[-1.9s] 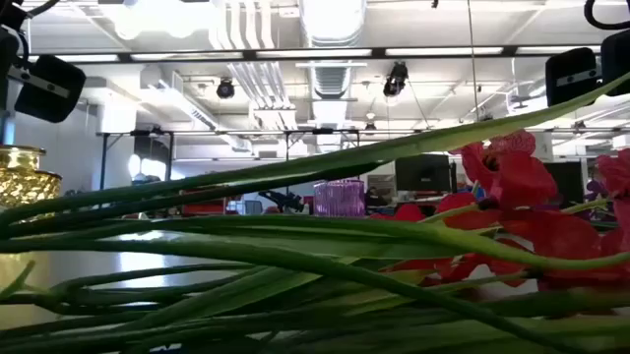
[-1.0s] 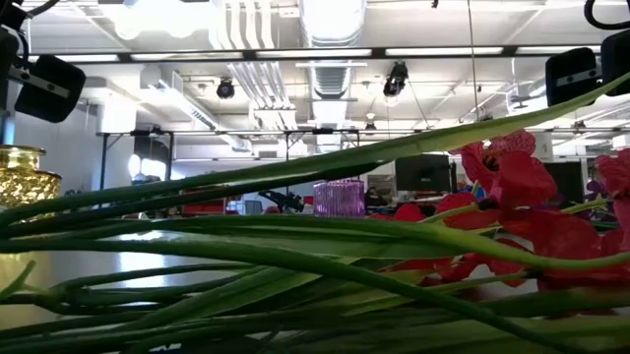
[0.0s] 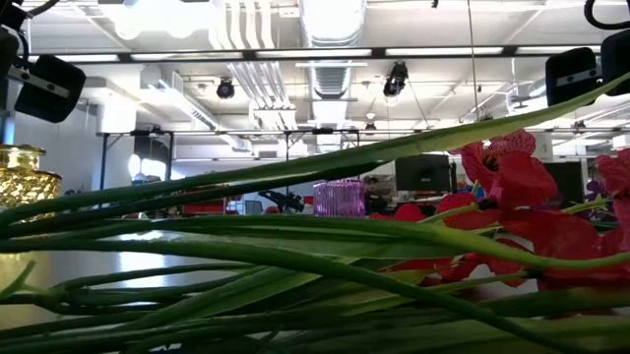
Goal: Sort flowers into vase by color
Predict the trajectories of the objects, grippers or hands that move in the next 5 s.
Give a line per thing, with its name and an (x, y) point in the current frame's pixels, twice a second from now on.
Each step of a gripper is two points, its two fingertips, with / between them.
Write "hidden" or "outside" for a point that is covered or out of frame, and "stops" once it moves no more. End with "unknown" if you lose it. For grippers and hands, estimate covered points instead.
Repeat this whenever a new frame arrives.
purple flower bunch with grassy leaves: (569, 206) (569, 206) (569, 206) (569, 206) (569, 206) (569, 206) (569, 206) (571, 206) (591, 195) hidden hidden
right gripper: outside (563, 100)/(571, 89) (513, 102)/(513, 97) (513, 100)/(512, 94) (514, 149)/(512, 145) (602, 175)/(595, 171) (585, 212)/(561, 210) (580, 212)/(571, 211) (598, 188)/(593, 187) outside outside

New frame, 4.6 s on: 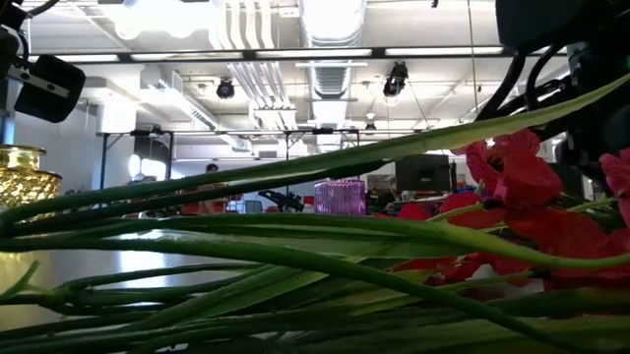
purple flower bunch with grassy leaves: hidden hidden (349, 15) (329, 36) (319, 67) (314, 87) (305, 97) (295, 104) stops
right gripper: outside outside outside (320, 44)/(318, 38) (321, 65)/(319, 60) (356, 79)/(346, 69) (414, 78)/(392, 61) (464, 108)/(431, 96) (512, 189)/(468, 183) (512, 218)/(487, 216) (472, 156)/(457, 153)

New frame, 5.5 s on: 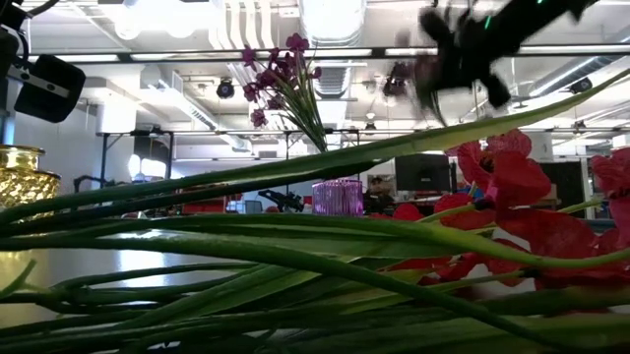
purple flower bunch with grassy leaves: (429, 93) (378, 32) (345, 42) (333, 63) (327, 75) (322, 82) (319, 87) stops
left gripper: outside outside outside outside outside outside outside outside outside (151, 39)/(153, 36) (147, 69)/(151, 67)
right gripper: (433, 94)/(427, 90) outside (335, 29)/(334, 23) (331, 47)/(330, 41) (357, 52)/(357, 38) (405, 45)/(404, 18) (433, 41)/(433, 6) outside outside outside outside

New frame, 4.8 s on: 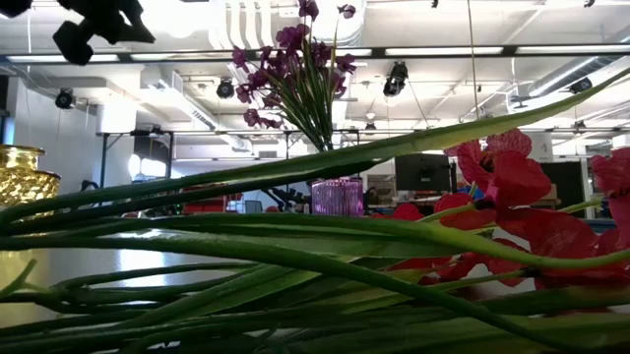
single-stem flower with broad leaf: hidden hidden hidden hidden hidden (162, 180) (161, 140) (157, 74) (156, 34) hidden hidden
left gripper: (152, 42)/(155, 39) (140, 109)/(146, 108) (129, 170)/(144, 171) (126, 206)/(162, 206) (138, 227)/(150, 227) (152, 196)/(161, 195) outside outside outside outside outside
right gripper: outside outside outside (392, 57)/(383, 47) (417, 69)/(408, 57) outside outside outside outside outside outside

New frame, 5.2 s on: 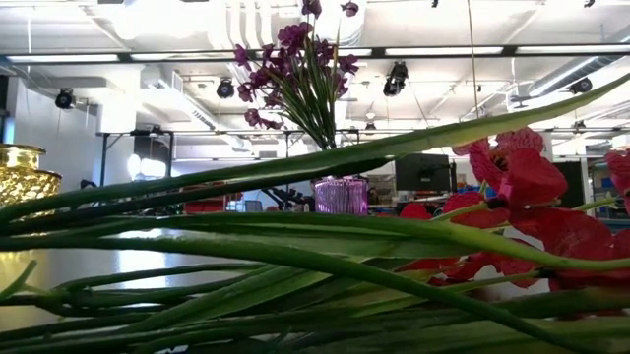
purple flower bunch with grassy leaves: (292, 105) (292, 105) (276, 105) (270, 104) stops
purple flower bunch with grassy leaves: (321, 86) (321, 86) (299, 88) stops
single-stem flower with broad leaf: hidden (349, 44) (349, 54) (347, 53) (346, 55) (346, 58) (346, 59) (342, 57) (341, 60) (342, 67) (337, 72)
left gripper: outside (181, 96)/(185, 87) (153, 183)/(176, 177) (145, 198)/(172, 190) (155, 211)/(188, 204) (169, 226)/(210, 220) (180, 234)/(221, 228) (186, 233)/(224, 227) (190, 233)/(227, 227) (193, 234)/(230, 228) (189, 225)/(221, 221)
right gripper: outside outside (334, 21)/(333, 16) (332, 14)/(331, 9) (332, 21)/(331, 16) (332, 31)/(331, 26) (331, 36)/(330, 31) (329, 29)/(328, 24) (328, 34)/(326, 28) (329, 49)/(326, 42) (330, 55)/(327, 47)

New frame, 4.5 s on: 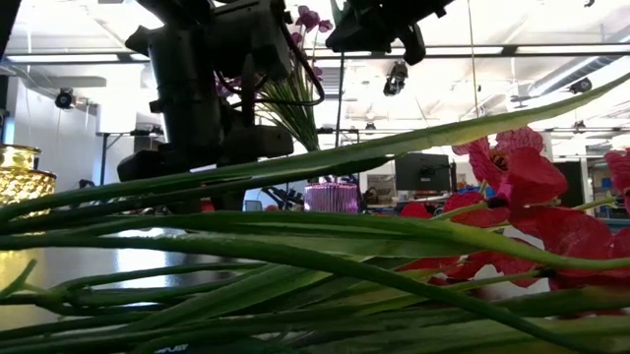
purple flower bunch with grassy leaves: (295, 88) (294, 88) (293, 88) (293, 92) (292, 92) (293, 92) (294, 92) (296, 90) (300, 83) (298, 75) (298, 75)
single-stem flower with broad leaf: (342, 67) (337, 72) (333, 77) (310, 88) (304, 96) (304, 96) (304, 96) (305, 96) (312, 92) (324, 88) (325, 88)
left gripper: (193, 234)/(230, 228) (189, 225)/(221, 221) (184, 216)/(212, 213) (181, 137)/(205, 125) (162, 101)/(183, 87) (187, 58)/(203, 38) (226, 62)/(240, 42) (262, 64)/(275, 44) (284, 53)/(293, 40) (298, 27)/(303, 21) (298, 25)/(303, 19)
right gripper: (329, 49)/(326, 42) (330, 55)/(327, 47) (332, 60)/(328, 52) (332, 54)/(328, 47) (340, 54)/(334, 46) (370, 44)/(359, 33) (371, 45)/(361, 33) (373, 45)/(362, 33) (372, 45)/(362, 33) (363, 49)/(354, 37) (333, 73)/(325, 62)

